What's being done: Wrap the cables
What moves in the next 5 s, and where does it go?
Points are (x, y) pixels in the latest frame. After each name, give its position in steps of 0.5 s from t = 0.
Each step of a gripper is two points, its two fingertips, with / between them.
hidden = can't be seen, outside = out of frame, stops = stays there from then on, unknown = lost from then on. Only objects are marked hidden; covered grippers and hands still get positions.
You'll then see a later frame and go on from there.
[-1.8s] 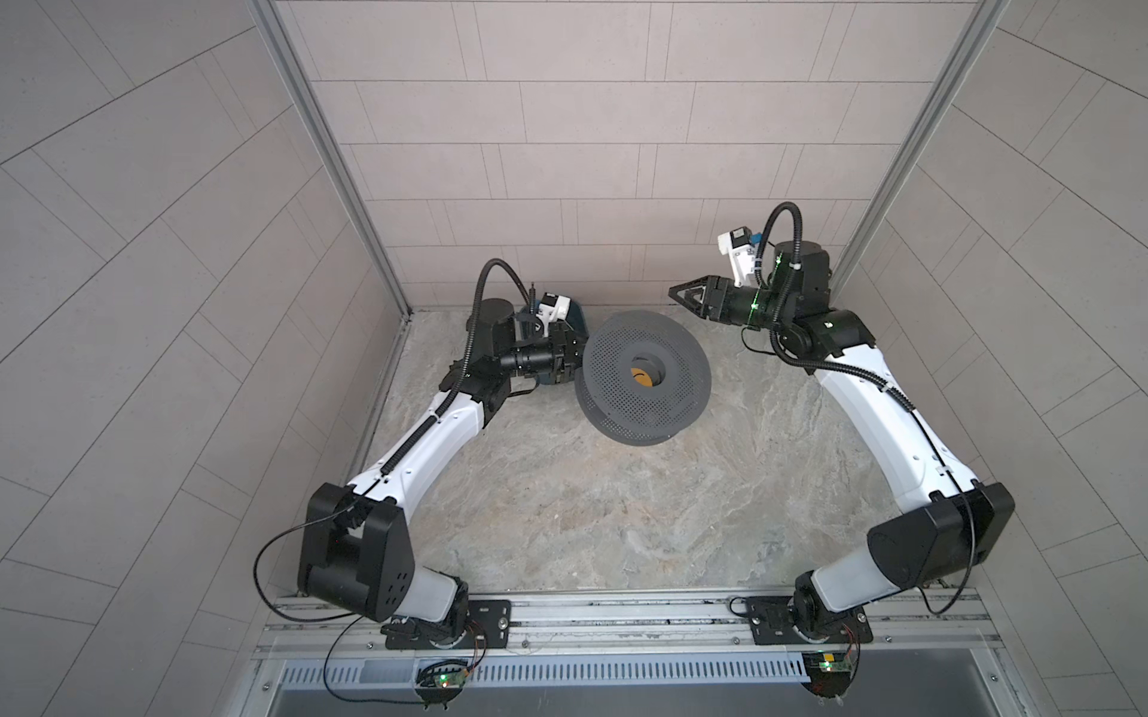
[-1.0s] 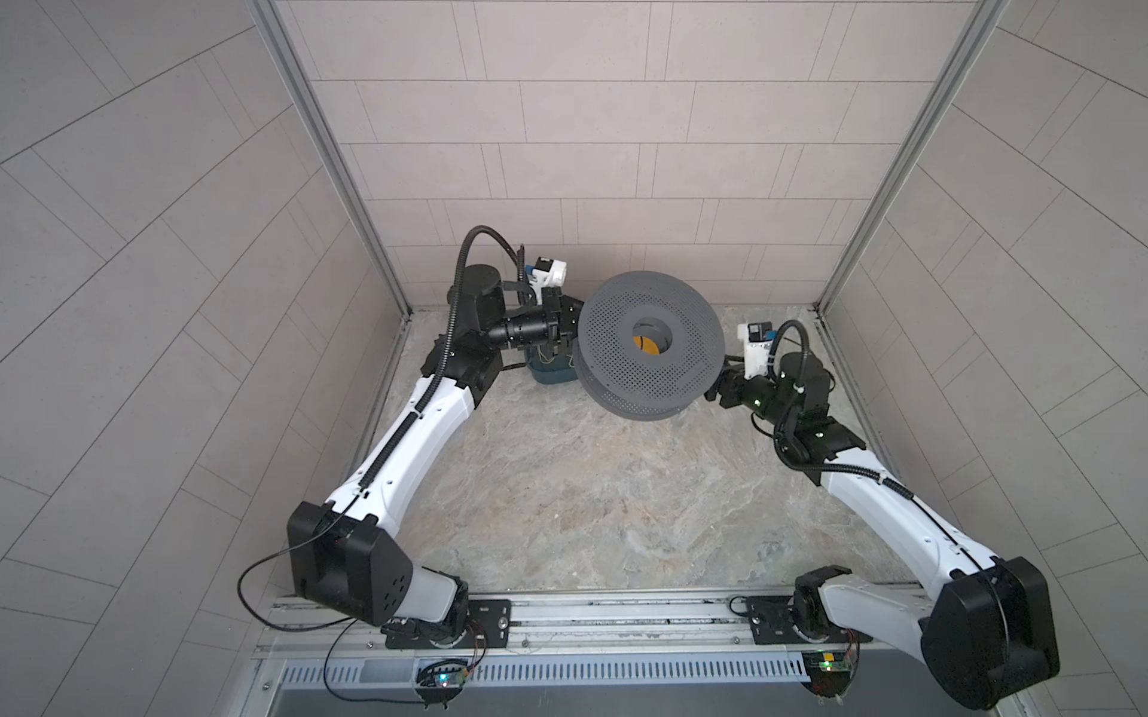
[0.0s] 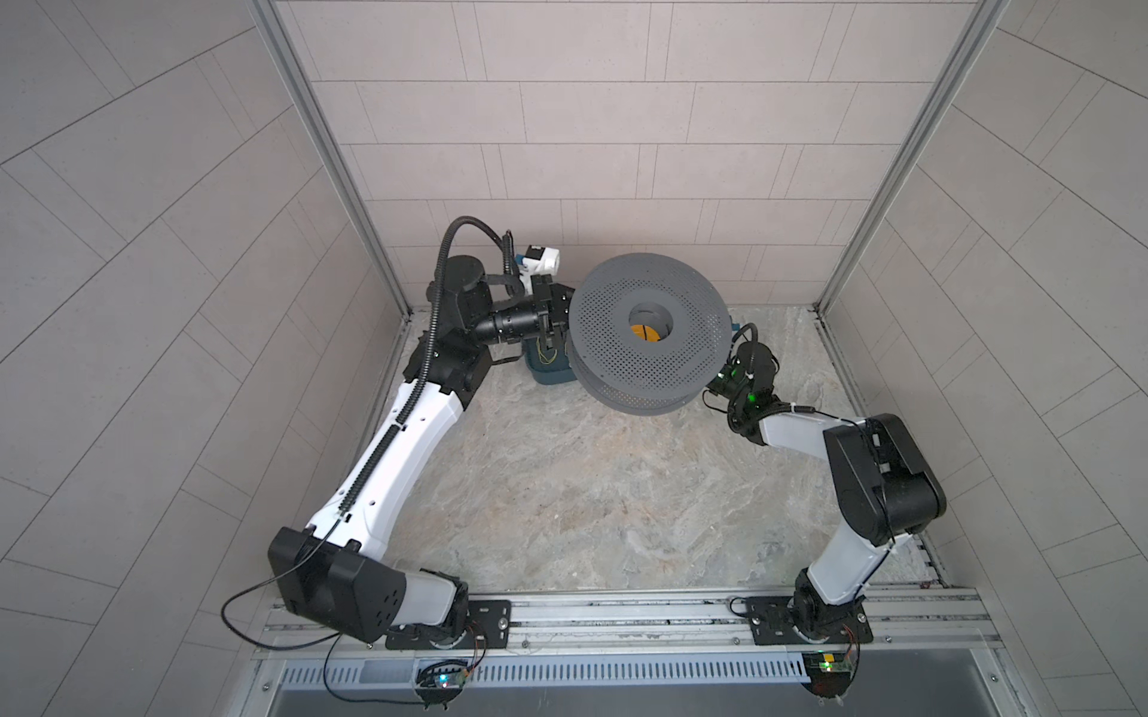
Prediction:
grey perforated spool: (649, 333) (649, 333) (648, 333) (648, 333) (647, 333) (638, 337) (615, 352) (597, 357) (608, 376) (623, 416) (629, 437)
thin black cable: hidden hidden hidden hidden hidden hidden (700, 350) (700, 367) (641, 397) (597, 400) (594, 396)
left gripper: (587, 307)/(587, 323) (585, 306)/(585, 322) (584, 305)/(584, 321) (583, 305)/(583, 321) (583, 307)/(583, 323) (578, 312)/(578, 328) (564, 330)/(562, 346) (553, 337)/(547, 353) (568, 355)/(561, 370) (590, 381)/(582, 395) (598, 397)/(589, 409)
right gripper: (700, 375)/(703, 384) (692, 370)/(695, 379) (684, 366)/(686, 375) (676, 362)/(678, 371) (679, 360)/(681, 369) (695, 341)/(697, 348) (722, 302)/(723, 307) (734, 305)/(735, 310) (629, 333)/(631, 339) (577, 351)/(581, 358) (600, 359)/(605, 366)

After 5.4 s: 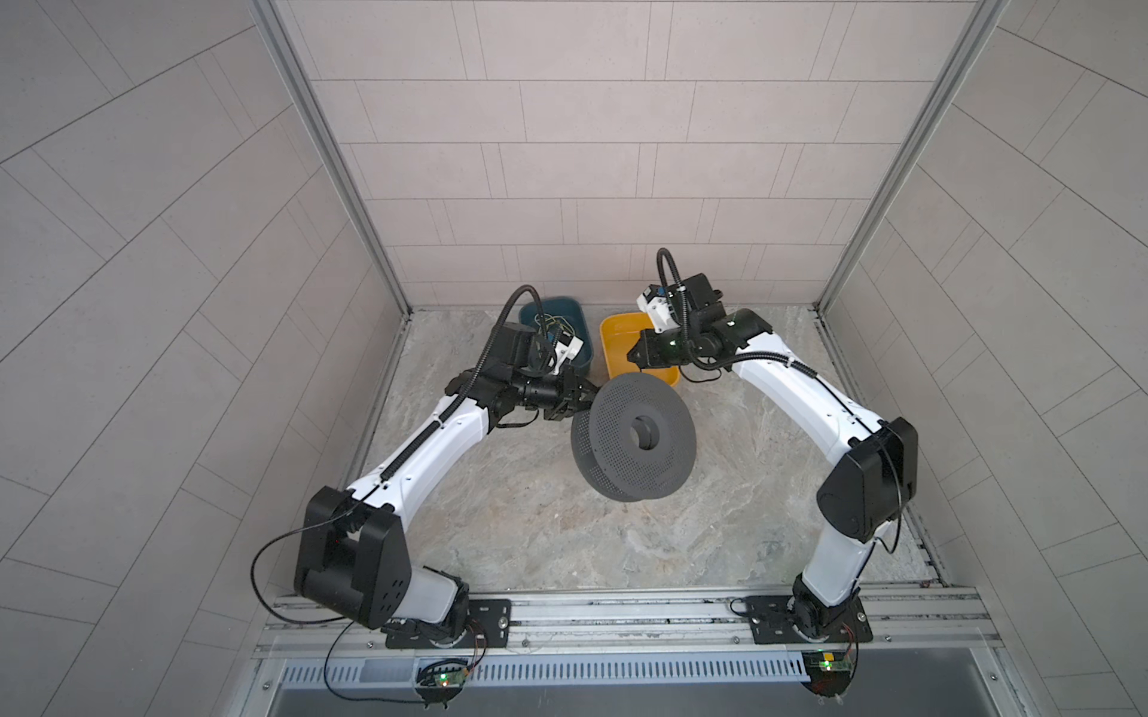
grey perforated spool: (633, 437) (640, 410) (636, 388) (632, 375) (627, 370) (619, 372) (620, 390) (626, 424) (635, 437) (644, 450) (645, 453)
left gripper: (601, 391)/(594, 405) (597, 378)/(596, 394) (590, 368)/(590, 384) (586, 363)/(584, 379) (580, 362)/(579, 378) (573, 364)/(570, 380) (575, 380)/(572, 396) (583, 410)/(581, 426) (594, 423)/(592, 438) (604, 436)/(602, 450) (606, 440)/(604, 454)
right gripper: (626, 355)/(630, 360) (669, 351)/(671, 357) (687, 365)/(690, 379) (689, 373)/(688, 391) (667, 396)/(668, 405) (646, 401)/(648, 407) (654, 421)/(655, 427) (672, 449)/(672, 458) (678, 462)/(679, 470) (684, 475)/(686, 483) (686, 476)/(688, 483)

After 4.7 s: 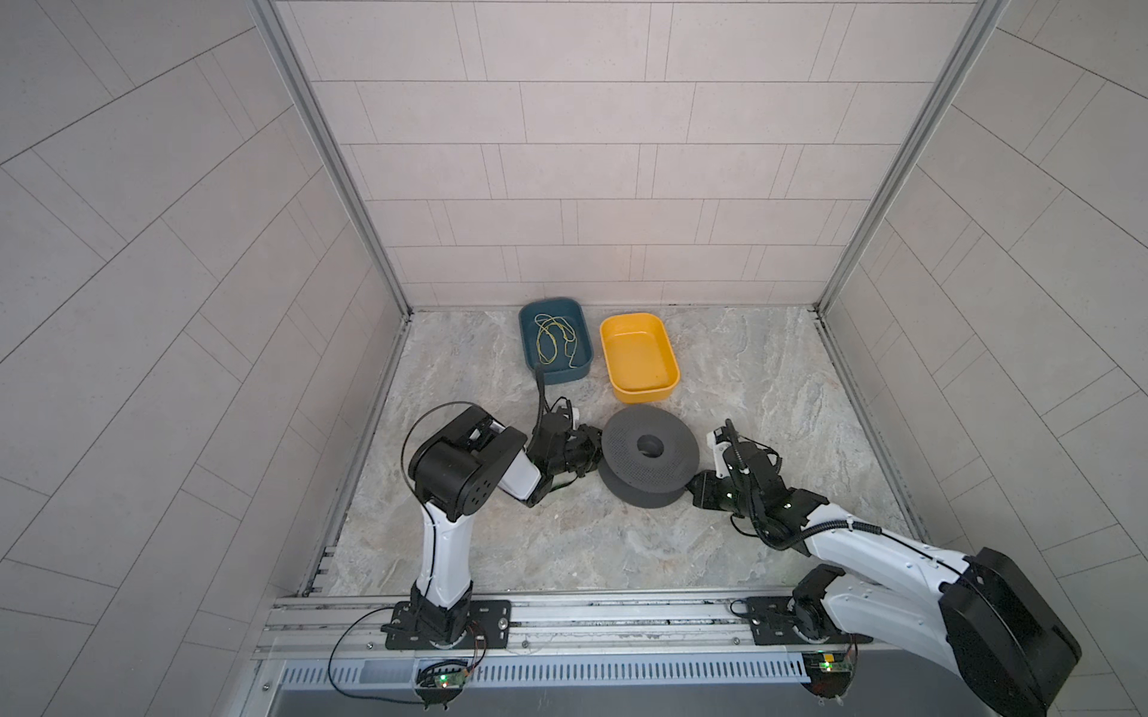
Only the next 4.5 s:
left gripper: (608, 441)/(606, 455) (605, 439)/(603, 454) (608, 436)/(605, 450) (597, 437)/(594, 452) (584, 441)/(588, 457) (579, 439)/(582, 457) (576, 431)/(580, 451) (563, 403)/(569, 433) (526, 410)/(530, 439) (504, 414)/(506, 443)
right gripper: (687, 480)/(689, 488) (685, 473)/(687, 480) (683, 475)/(685, 482) (685, 474)/(686, 482) (685, 473)/(685, 482) (684, 472)/(684, 481) (690, 462)/(693, 476) (713, 438)/(719, 466) (731, 421)/(733, 449) (743, 410)/(741, 439)

